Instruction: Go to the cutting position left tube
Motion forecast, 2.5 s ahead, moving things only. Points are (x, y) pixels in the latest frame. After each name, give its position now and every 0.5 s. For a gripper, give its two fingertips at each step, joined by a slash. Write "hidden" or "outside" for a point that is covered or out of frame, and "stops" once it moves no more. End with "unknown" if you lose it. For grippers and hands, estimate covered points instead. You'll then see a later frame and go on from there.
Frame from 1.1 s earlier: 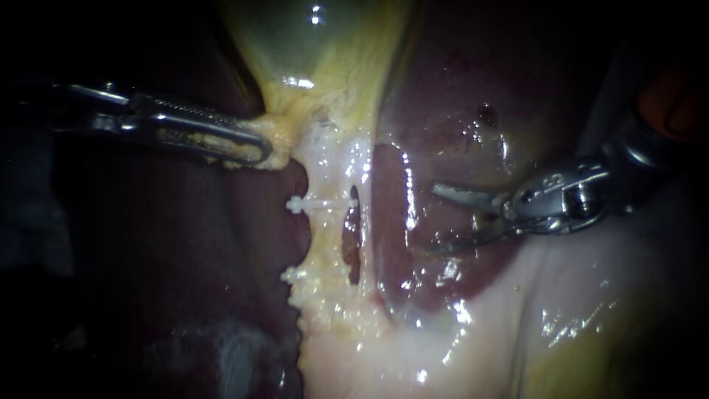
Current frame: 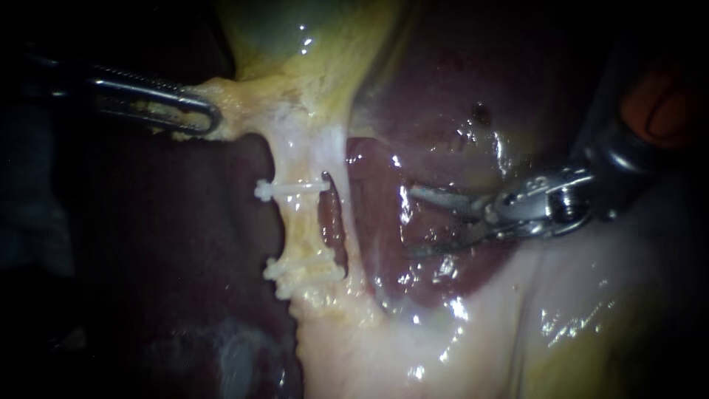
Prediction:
right gripper: (410, 190)/(405, 254) (342, 206)/(335, 269) (319, 206)/(310, 262) (321, 199)/(312, 248) (300, 203)/(285, 244) (274, 207)/(247, 245)

